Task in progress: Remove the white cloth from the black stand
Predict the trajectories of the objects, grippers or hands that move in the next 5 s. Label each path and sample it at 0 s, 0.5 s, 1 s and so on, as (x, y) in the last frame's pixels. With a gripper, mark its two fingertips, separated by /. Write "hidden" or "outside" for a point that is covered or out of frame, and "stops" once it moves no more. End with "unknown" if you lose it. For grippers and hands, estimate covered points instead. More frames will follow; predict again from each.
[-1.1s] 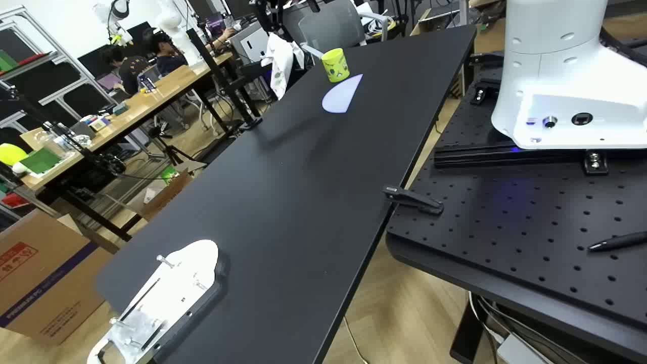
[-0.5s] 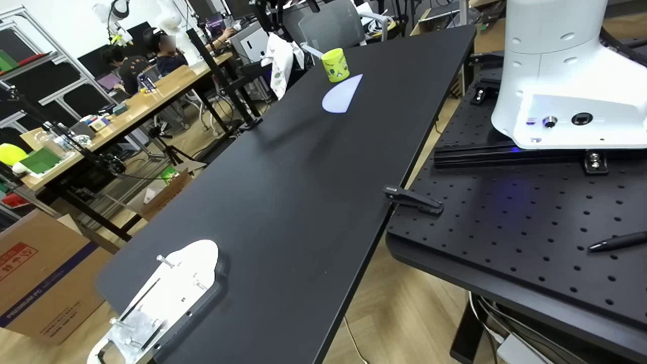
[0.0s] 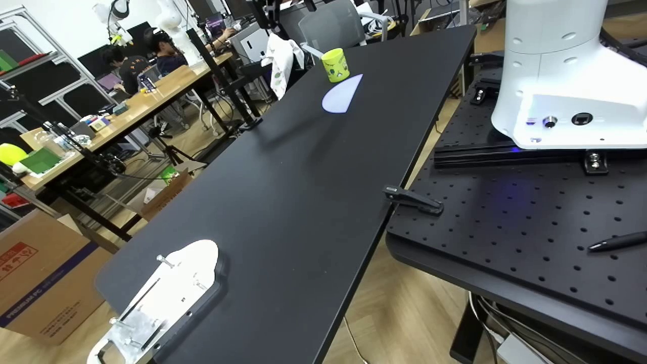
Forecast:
white patterned cloth: (282, 61) (282, 61) (282, 61) (282, 61) (282, 61) (282, 60) (283, 54) (288, 42) (306, 35) (324, 29) (327, 37)
black robot gripper: (275, 25)/(312, 10) (264, 19)/(295, 6) (260, 20)/(285, 6) (263, 27)/(281, 14) (266, 39)/(279, 26) (269, 39)/(277, 33) (273, 25)/(277, 23) (278, 9)/(282, 7) outside outside outside

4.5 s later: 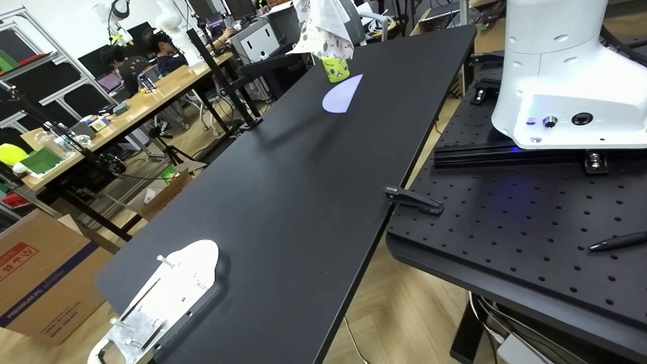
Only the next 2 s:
white patterned cloth: (323, 28) (326, 37) (329, 45) (333, 75) (339, 86)

